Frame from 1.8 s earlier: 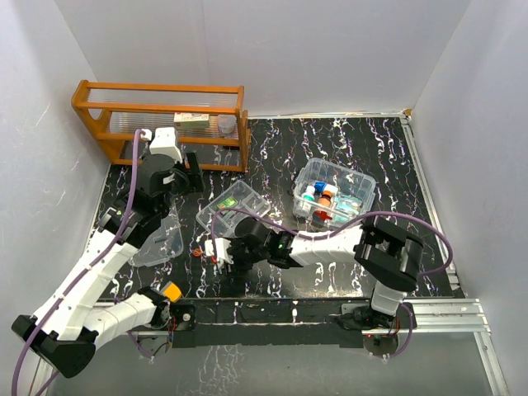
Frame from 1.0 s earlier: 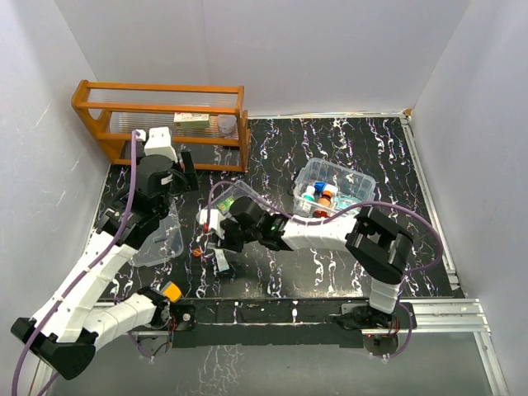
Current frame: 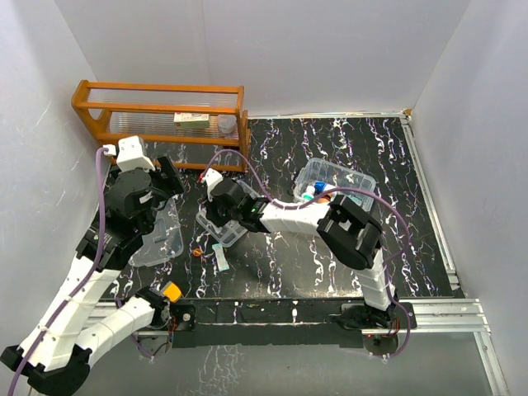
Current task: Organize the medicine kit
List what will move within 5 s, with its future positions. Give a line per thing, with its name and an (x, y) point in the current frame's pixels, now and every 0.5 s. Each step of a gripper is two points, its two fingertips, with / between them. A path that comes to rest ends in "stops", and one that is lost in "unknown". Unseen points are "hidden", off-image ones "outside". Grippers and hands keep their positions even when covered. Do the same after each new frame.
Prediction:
teal and white sachet: (220, 257) (220, 257) (220, 257) (220, 257) (220, 257) (219, 257) (212, 247) (215, 232) (219, 227) (219, 227) (216, 229)
robot's left gripper: (148, 174)/(174, 167) (162, 185)/(187, 179) (185, 217)/(208, 210) (208, 252)/(222, 247) (213, 256)/(223, 252) (214, 256)/(218, 255) (204, 249)/(205, 249) (209, 217)/(210, 216) (208, 216)/(208, 216) (209, 222)/(210, 221) (205, 228)/(211, 221)
robot's right gripper: (207, 216)/(209, 215) (207, 223)/(214, 217) (223, 206)/(233, 202) (238, 216)/(246, 214) (243, 215)/(251, 213) (246, 215)/(254, 212) (255, 212)/(263, 210) (269, 200)/(276, 200) (278, 199)/(287, 198) stops

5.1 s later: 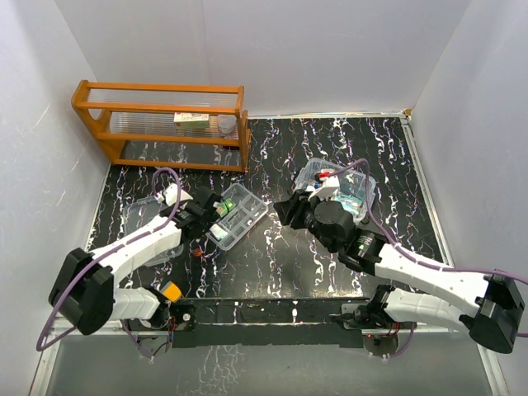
robot's left gripper: (202, 224)/(210, 215) (163, 181)/(178, 171) (109, 171)/(129, 159) (107, 173)/(129, 161) (109, 173)/(130, 162) (109, 173)/(131, 162) (111, 174)/(133, 163) (119, 174)/(141, 163) (124, 174)/(147, 163) (124, 173)/(148, 163) (126, 174)/(151, 163)
robot's right gripper: (275, 203)/(287, 202) (223, 232)/(235, 226) (189, 261)/(204, 249) (192, 257)/(203, 247) (191, 256)/(200, 247) (192, 255)/(199, 249) (192, 239)/(199, 234) (227, 227)/(235, 224) (230, 228)/(238, 225) (235, 228)/(242, 225) (231, 228)/(245, 223)

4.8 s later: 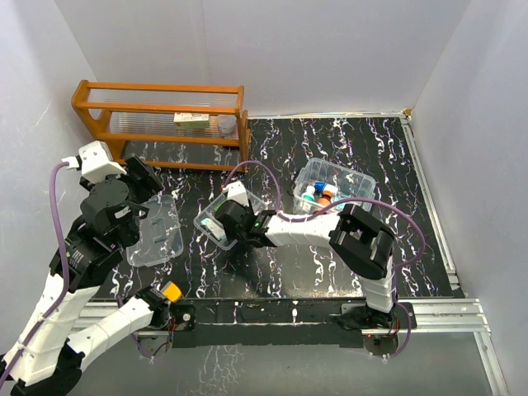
clear medicine box: (333, 196) (333, 196) (333, 196) (333, 196) (333, 196) (333, 196) (333, 198) (330, 204) (311, 207) (294, 206) (298, 206)
clear divided tray: (231, 216) (231, 216) (231, 216) (231, 216) (231, 216) (232, 217) (235, 218) (237, 215) (242, 205) (258, 202) (278, 195)
white sachet: (214, 228) (214, 228) (214, 228) (214, 228) (216, 229) (220, 231) (223, 234) (225, 233) (228, 224) (243, 222) (265, 216)
teal and white sachet: (214, 229) (214, 229) (214, 229) (214, 229) (216, 230) (220, 233) (222, 235) (225, 234) (227, 226) (243, 224) (265, 217)
small round orange tin: hidden (240, 230) (240, 230) (240, 230) (242, 229) (245, 227) (248, 228) (251, 225) (257, 214) (274, 212) (295, 204)
robot's left gripper: (124, 173)/(148, 163) (163, 187)/(190, 180) (207, 223)/(226, 219) (226, 210)/(238, 211) (226, 214)/(234, 217) (230, 215)/(232, 216) (234, 219)/(236, 220) (236, 216)/(239, 217) (240, 205)/(243, 205) (256, 202)/(259, 202) (280, 193)/(283, 194)
robot's right gripper: (231, 228)/(244, 224) (245, 200)/(259, 198) (312, 174)/(327, 175) (313, 179)/(328, 180) (321, 179)/(336, 181) (358, 161)/(372, 167) (364, 171)/(376, 177) (366, 189)/(377, 195) (340, 214)/(349, 220) (306, 222)/(317, 225) (335, 212)/(346, 218)

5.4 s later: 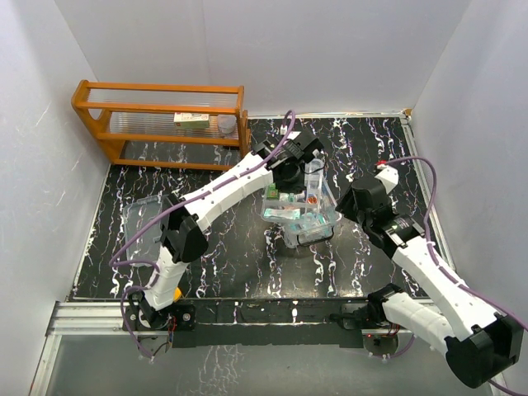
clear medicine box: (303, 208) (297, 210) (290, 212) stops
clear divided tray: (292, 191) (292, 192) (289, 200) (291, 204) stops
teal and white sachet: (281, 214) (282, 215) (276, 219) (279, 224) stops
small round orange tin: (311, 200) (311, 200) (306, 205) (309, 212) stops
robot's left gripper: (290, 191)/(293, 191) (290, 193)/(293, 193) (285, 197)/(288, 198) (288, 205)/(291, 205) (287, 204)/(291, 204) (289, 202)/(292, 203) (289, 203)/(292, 203) (288, 204)/(293, 205) (287, 201)/(299, 202) (225, 173)/(247, 171) (177, 222)/(191, 217)
robot's right gripper: (341, 200)/(352, 206) (332, 210)/(341, 213) (319, 218)/(327, 221) (317, 222)/(326, 225) (318, 222)/(326, 225) (319, 223)/(327, 226) (319, 225)/(328, 228) (320, 226)/(328, 229) (320, 225)/(329, 228) (328, 208)/(339, 212) (325, 190)/(337, 194)

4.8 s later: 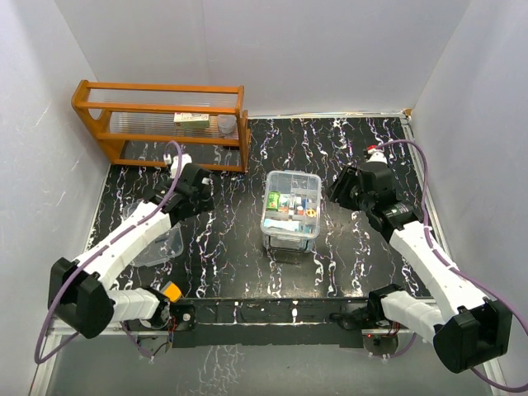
clear lid with black handle: (153, 230) (149, 232) (148, 232) (147, 239) (149, 226) (178, 212) (211, 201) (231, 171) (254, 172) (263, 170) (288, 165)
robot's left gripper: (181, 208)/(202, 203) (178, 231)/(186, 227) (166, 223)/(183, 214) (169, 232)/(174, 229) (175, 219)/(176, 218) (189, 210)/(190, 210) (221, 219)/(221, 219) (230, 186)/(230, 186) (255, 192)/(254, 192) (258, 185)/(258, 187) (241, 176)/(255, 182)
robot's right gripper: (327, 191)/(338, 195) (325, 190)/(337, 194) (326, 189)/(337, 193) (326, 189)/(337, 193) (326, 191)/(337, 195) (328, 189)/(339, 193) (322, 189)/(334, 194) (296, 176)/(306, 174) (264, 179)/(268, 173) (271, 172)/(272, 171) (293, 165)/(296, 166)

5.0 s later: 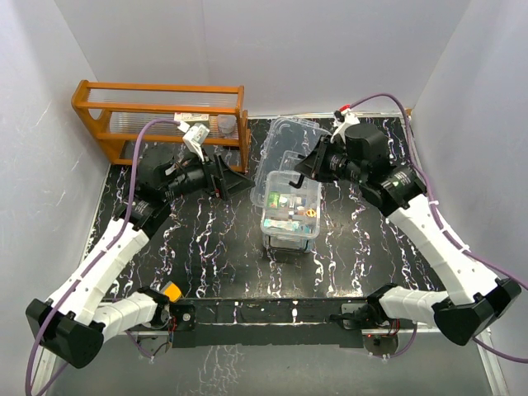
clear lid with black handle: (290, 165) (301, 183) (298, 194) (293, 197) (292, 200) (291, 202) (291, 202) (291, 203) (291, 203) (293, 202) (299, 210)
white sachet: (281, 223) (281, 223) (281, 223) (281, 223) (281, 223) (281, 223) (281, 223) (281, 223) (282, 223) (289, 224) (309, 230)
teal and white sachet: (281, 224) (281, 224) (281, 224) (281, 224) (281, 224) (281, 224) (281, 224) (281, 224) (282, 225) (289, 226) (309, 232)
small round orange tin: (310, 212) (310, 212) (310, 212) (310, 212) (310, 212) (310, 212) (310, 212) (310, 212) (310, 211) (313, 206) (318, 202)
robot's left gripper: (240, 176)/(254, 182) (223, 179)/(244, 183) (216, 193)/(239, 196) (216, 195)/(238, 197) (217, 196)/(240, 198) (219, 199)/(242, 201) (253, 181)/(272, 192) (284, 156)/(293, 162) (279, 159)/(285, 164) (272, 163)/(278, 168) (259, 190)/(264, 193)
robot's right gripper: (296, 167)/(299, 167) (306, 180)/(310, 181) (300, 189)/(303, 189) (293, 188)/(296, 189) (290, 192)/(295, 193) (289, 187)/(299, 189) (300, 200)/(314, 203) (303, 236)/(311, 236) (302, 242)/(309, 242) (316, 233)/(325, 235) (335, 230)/(346, 232)

